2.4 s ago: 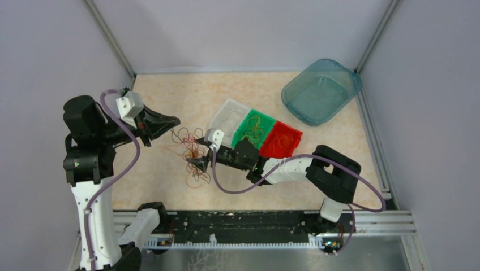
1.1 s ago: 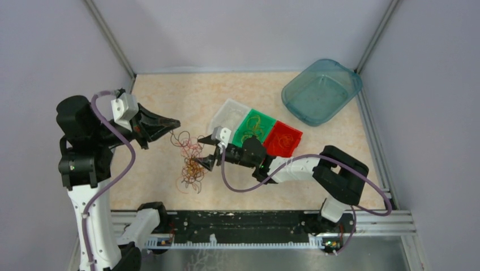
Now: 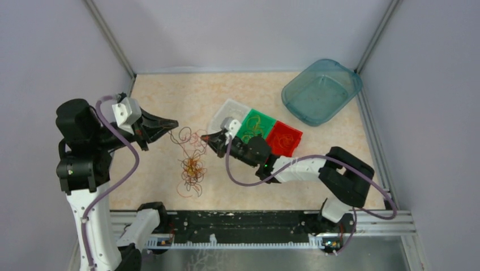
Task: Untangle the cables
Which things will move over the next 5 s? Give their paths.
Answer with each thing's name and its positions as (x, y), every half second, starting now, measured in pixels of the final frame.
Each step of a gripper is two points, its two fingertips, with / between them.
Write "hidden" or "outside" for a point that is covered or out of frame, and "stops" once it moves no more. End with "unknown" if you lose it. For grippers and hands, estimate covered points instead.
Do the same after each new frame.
tangled cable bundle: (192, 168) (190, 162) (194, 162) (185, 166) (180, 166) stops
long orange cable: (195, 156) (214, 144) (243, 136) (309, 98) (334, 112) (306, 102) (310, 94) (311, 80) (301, 65) (292, 97) (283, 112)
thin pink cable: (196, 141) (188, 133) (173, 143) (162, 149) (161, 148) (165, 142) stops
dark brown cable: (184, 142) (172, 136) (174, 144) (165, 149) (164, 146) (165, 139) stops
dark brown cable: (192, 174) (190, 166) (193, 164) (184, 168) (179, 168) stops
dark brown cable: (192, 171) (190, 163) (194, 162) (185, 166) (180, 166) stops
robot's left gripper: (178, 122)/(178, 122) (160, 117)/(160, 117) (155, 128)/(155, 128) (141, 133)/(141, 133) (148, 129)/(148, 129) (161, 125)/(161, 125) (163, 127)/(163, 127) stops
robot's right gripper: (201, 136)/(201, 136) (262, 115)/(262, 115) (289, 101)/(289, 101) (331, 77)/(331, 77) (342, 67)/(342, 67) (312, 64)/(312, 64) (318, 47)/(318, 47) (329, 28)/(329, 28) (333, 2)/(333, 2) (293, 43)/(293, 43) (287, 63)/(287, 63)

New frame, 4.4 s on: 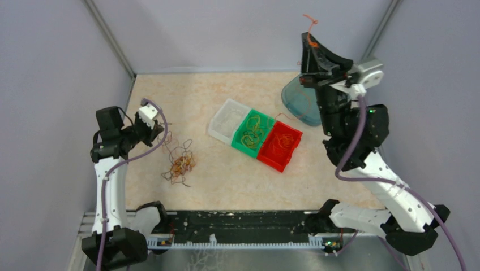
tangled cable bundle: (180, 165) (180, 165) (180, 165) (180, 165) (180, 165) (181, 163) (189, 163) (191, 163) stops
long orange cable: (294, 94) (285, 108) (285, 122) (283, 135) (281, 143) stops
thin pink cable: (167, 140) (167, 140) (167, 140) (167, 140) (169, 140) (175, 139) (182, 137) (185, 139) (185, 139) (188, 138) (216, 132)
dark brown cable: (165, 139) (165, 139) (165, 139) (165, 139) (166, 139) (170, 135) (175, 131) (178, 133) (178, 134) (178, 133) (173, 127)
dark brown cable: (179, 167) (179, 167) (179, 167) (179, 167) (179, 167) (180, 166) (189, 165) (191, 165) (191, 167) (192, 166) (196, 165)
dark brown cable: (180, 165) (180, 165) (180, 165) (180, 165) (180, 165) (181, 163) (189, 163) (191, 163) stops
robot's left gripper: (164, 128)/(164, 128) (164, 128)/(164, 128) (164, 129)/(164, 129) (164, 128)/(164, 128) (165, 127)/(165, 127) (166, 120)/(166, 120) (168, 115)/(168, 115) (172, 118)/(172, 118) (172, 117)/(172, 117) (172, 117)/(172, 117) (158, 107)/(158, 107)
robot's right gripper: (306, 31)/(306, 31) (285, 60)/(285, 60) (289, 79)/(289, 79) (284, 107)/(284, 107) (283, 132)/(283, 132) (277, 139)/(283, 140) (272, 124)/(293, 126) (231, 126)/(248, 115) (188, 145)/(198, 129) (184, 136)/(184, 136) (216, 131)/(216, 131)

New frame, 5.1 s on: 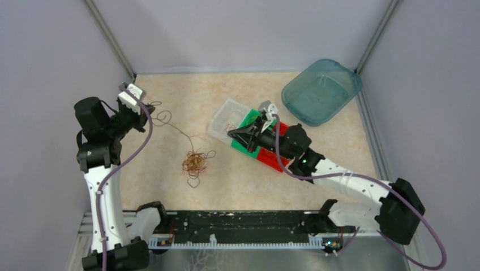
tangled cable bundle: (195, 163) (194, 163) (195, 164) (195, 164) (195, 164) (195, 164) (195, 164) (194, 163) (208, 160) (223, 157) (222, 159)
thin pink cable: (223, 130) (260, 132) (275, 139) (279, 142) stops
dark brown cable: (172, 125) (170, 125) (174, 126) (176, 127) (177, 127) (178, 127) (180, 131) (185, 144) (194, 132) (203, 117) (216, 85)
dark brown cable: (197, 165) (197, 165) (197, 165) (197, 165) (197, 165) (197, 165) (196, 164) (195, 163) (208, 160) (222, 158) (220, 160)
dark brown cable: (195, 163) (194, 163) (195, 164) (195, 164) (195, 164) (195, 164) (195, 164) (194, 163) (208, 160) (223, 157) (222, 159)
robot's left gripper: (154, 107)/(154, 107) (152, 108)/(152, 108) (164, 110)/(164, 110) (167, 111)/(167, 111) (170, 112)/(170, 112) (172, 111)/(172, 111) (173, 111)/(173, 111) (170, 113)/(181, 128) (175, 124)/(184, 143) (182, 141)/(190, 157) (195, 143)/(199, 160)
robot's right gripper: (228, 131)/(228, 131) (265, 113)/(265, 113) (278, 130)/(278, 130) (281, 139)/(292, 138) (261, 112)/(274, 108) (195, 146)/(200, 134) (182, 153)/(184, 148) (184, 135)/(184, 135) (199, 94)/(199, 94) (201, 72)/(201, 72) (213, 36)/(213, 36)

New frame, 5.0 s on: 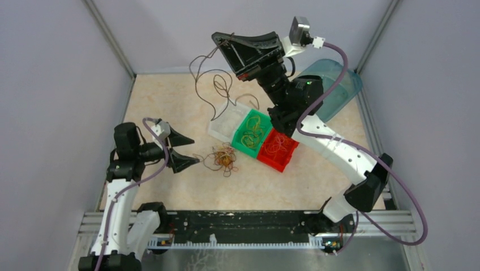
tangled cable bundle: (222, 159) (222, 159) (222, 159) (222, 159) (222, 159) (222, 159) (222, 159) (219, 160) (218, 160) (212, 159) (204, 157)
dark brown cable: (217, 82) (228, 86) (246, 100) (251, 114) (255, 125) (254, 130) stops
dark brown cable: (220, 160) (220, 160) (220, 160) (220, 160) (220, 160) (220, 160) (220, 160) (217, 161) (216, 161) (210, 160) (204, 159)
dark brown cable: (222, 159) (222, 159) (222, 159) (222, 159) (222, 159) (222, 159) (222, 159) (219, 160) (218, 160) (212, 159) (204, 157)
robot's left gripper: (195, 142)/(199, 159) (193, 135)/(199, 151) (190, 133)/(197, 150) (188, 133)/(196, 150) (184, 129)/(195, 145) (182, 127)/(194, 142) (174, 123)/(187, 135) (176, 124)/(188, 136) (182, 136)/(189, 148) stops
robot's right gripper: (213, 34)/(213, 34) (243, 44)/(243, 44) (254, 81)/(254, 81) (261, 91)/(261, 91) (258, 114)/(266, 112) (244, 116)/(254, 110) (218, 161)/(223, 153) (220, 161)/(220, 161) (211, 155)/(213, 152) (219, 160)/(225, 154) (214, 154)/(214, 154)

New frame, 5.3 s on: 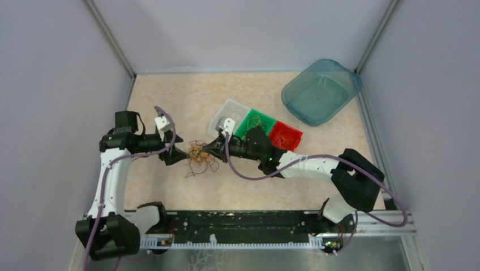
tangled cable bundle: (199, 156) (196, 162) (193, 153) (182, 137) (159, 121) hidden (156, 123) (175, 134) (182, 137) (183, 134) (184, 132)
dark brown cable: (199, 159) (197, 165) (196, 156) (207, 149) (212, 141) (285, 126) (298, 113) (272, 106) (251, 107) (253, 121) (254, 131)
dark brown cable: (199, 156) (196, 162) (193, 153) (180, 137) (157, 123) hidden (154, 123) (173, 135) (181, 137) (182, 134) (184, 132)
robot's left gripper: (184, 140)/(190, 155) (189, 147)/(190, 153) (184, 142)/(184, 142) (175, 125)/(175, 125) (141, 101)/(141, 101) (120, 108)/(120, 108) (137, 114)/(137, 114) (164, 121)/(164, 121) (171, 123)/(171, 123) (171, 120)/(171, 120) (171, 117)/(171, 117)
robot's right gripper: (202, 149)/(202, 149) (195, 151)/(195, 151) (208, 154)/(208, 154) (238, 165)/(238, 165) (259, 167)/(259, 167) (303, 134)/(303, 134) (324, 108)/(324, 108) (281, 94)/(281, 94) (256, 92)/(256, 92) (251, 115)/(251, 115) (252, 131)/(261, 128)

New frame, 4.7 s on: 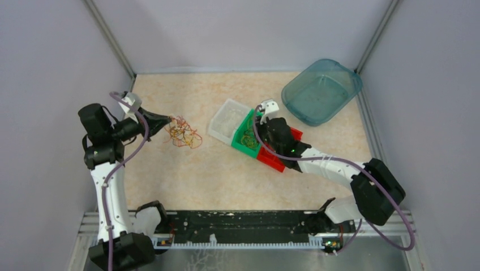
tangled cable bundle: (183, 133) (185, 131) (185, 130) (185, 129) (180, 121) (184, 114) (175, 111) (176, 112) (170, 124) (168, 137) (180, 140)
dark brown cable: (182, 133) (184, 131) (185, 130) (185, 129) (188, 126) (205, 117) (224, 108) (250, 106) (216, 129) (180, 155) (206, 160)
robot's left gripper: (171, 118)/(171, 118) (171, 116)/(171, 116) (171, 112)/(171, 112) (171, 111)/(171, 111) (170, 107)/(170, 107) (159, 94)/(159, 94) (147, 108)/(147, 108) (137, 107)/(137, 107) (131, 121)/(131, 121) (158, 100)/(158, 100) (168, 110)/(168, 110)
robot's right gripper: (252, 126)/(254, 125) (249, 116)/(259, 112) (212, 141)/(220, 127) (191, 146)/(197, 131) (191, 139)/(191, 139) (236, 123)/(236, 123) (279, 100)/(279, 100) (339, 99)/(339, 99) (418, 103)/(418, 103) (288, 94)/(303, 89) (210, 141)/(214, 131)

